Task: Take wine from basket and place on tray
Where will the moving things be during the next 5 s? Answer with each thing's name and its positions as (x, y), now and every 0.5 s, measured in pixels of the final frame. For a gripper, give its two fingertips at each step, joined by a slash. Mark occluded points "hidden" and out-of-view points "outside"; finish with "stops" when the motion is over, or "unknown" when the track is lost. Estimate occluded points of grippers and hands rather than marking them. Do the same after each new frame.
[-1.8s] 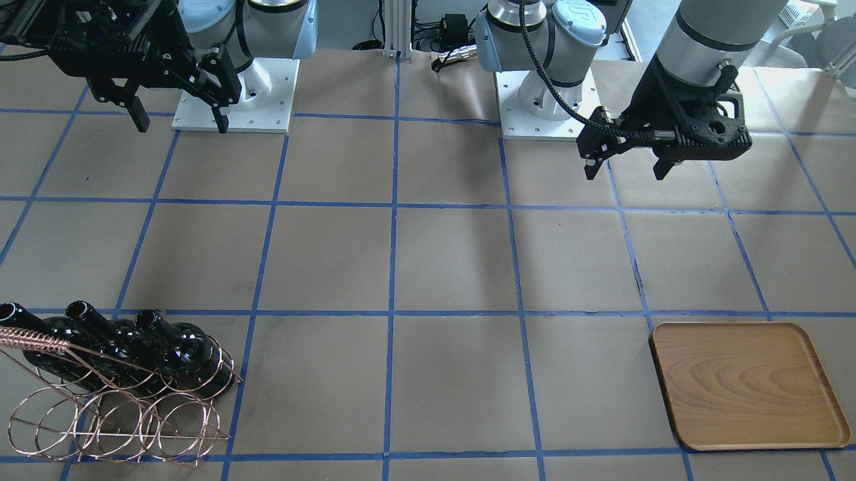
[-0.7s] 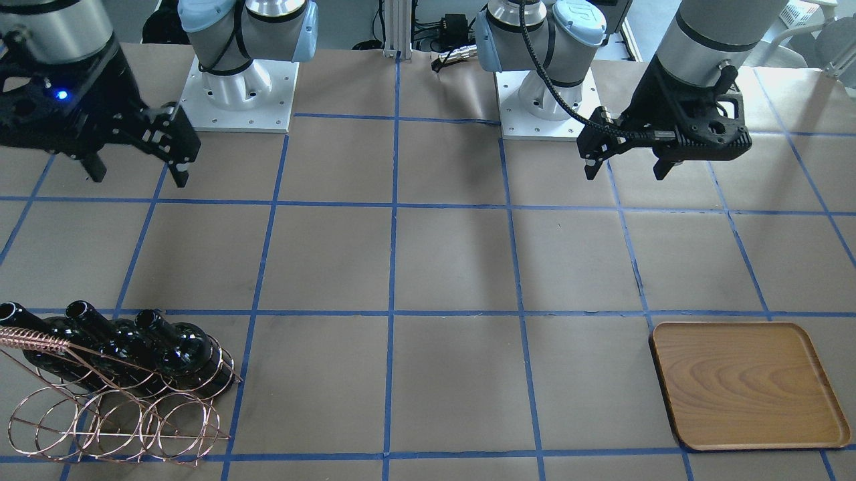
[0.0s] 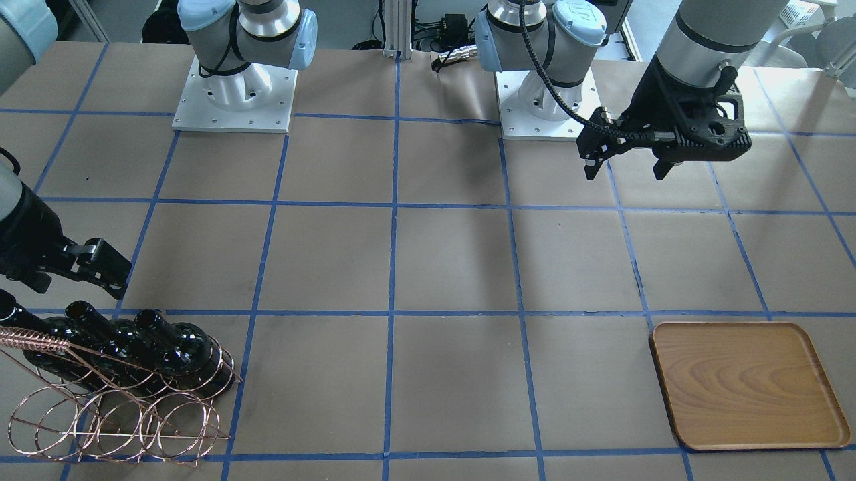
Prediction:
dark wine bottle: (118, 347) (118, 347) (118, 347) (116, 346) (105, 339) (110, 324) (188, 278) (265, 231) (336, 225) (407, 222) (454, 222)
robot's left gripper: (655, 176)/(591, 176) (655, 175)/(591, 176) (655, 176)/(591, 176) (655, 176)/(591, 177) (655, 176)/(591, 177) (655, 176)/(592, 177) (655, 176)/(592, 176) (656, 175)/(593, 176) (660, 174)/(596, 176) (675, 175)/(611, 176) (680, 176)/(616, 176)
robot's right gripper: (118, 289)/(46, 283) (125, 307)/(54, 304) (129, 322)/(64, 319) (123, 326)/(76, 324) (104, 325)/(81, 324) (60, 276)/(32, 275) (98, 190)/(70, 188) (252, 184)/(230, 180) (379, 201)/(360, 196) (446, 189)/(428, 185) (469, 187)/(452, 182)

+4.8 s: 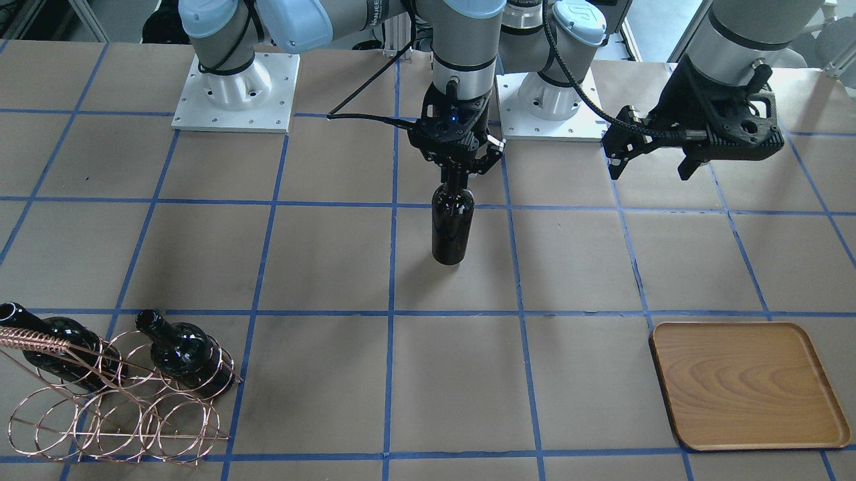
robot's left gripper: (680, 176)/(616, 176) (680, 175)/(616, 176) (676, 169)/(612, 169) (672, 170)/(609, 170) (673, 172)/(610, 172) (647, 168)/(584, 168) (571, 159)/(507, 154) (515, 170)/(457, 163) (507, 175)/(454, 169) (500, 185)/(454, 180) (496, 191)/(455, 187)
robot's right gripper: (462, 184)/(445, 180) (473, 191)/(455, 186) (474, 189)/(456, 184) (487, 189)/(442, 177) (460, 171)/(402, 159) (343, 145)/(276, 138) (246, 116)/(172, 116) (219, 104)/(145, 104) (214, 113)/(139, 111) (211, 124)/(135, 119) (216, 124)/(141, 120)

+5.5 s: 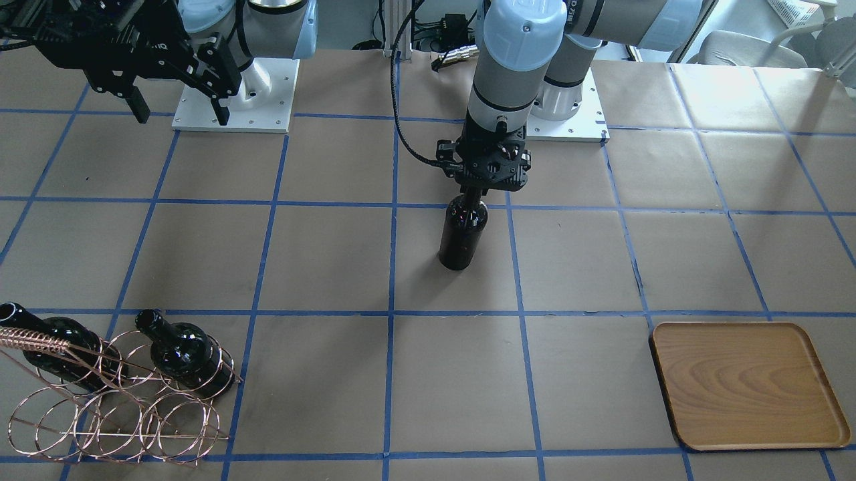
dark wine bottle: (463, 226) (479, 236) (512, 250) (587, 273) (692, 300) (744, 324) (778, 345) (795, 362) (795, 374) stops
robot's left gripper: (484, 192)/(465, 190) (487, 193)/(468, 191) (533, 204)/(511, 202) (627, 232)/(604, 230) (754, 258)/(731, 256) (842, 290)/(819, 287) outside/(844, 308) outside/(841, 323) outside/(834, 330) outside/(820, 310) (834, 253)/(764, 249)

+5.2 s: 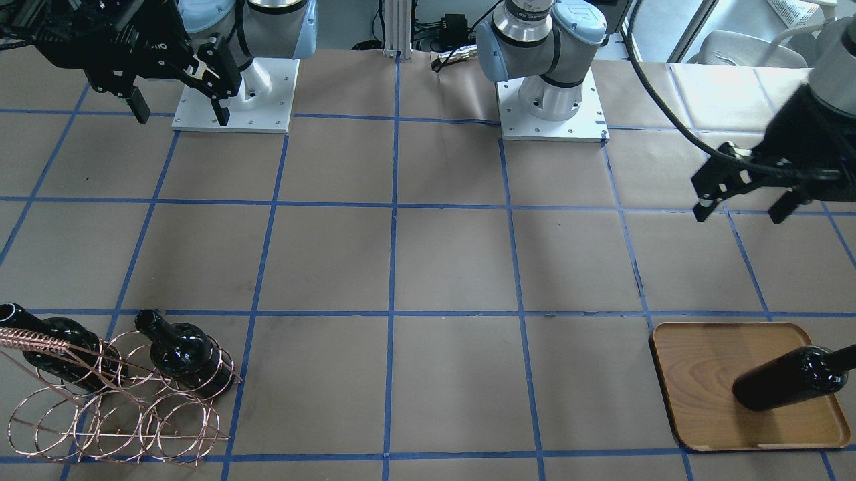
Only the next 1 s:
robot's left gripper: (777, 220)/(706, 219) (662, 170)/(594, 171) (629, 148)/(562, 147)

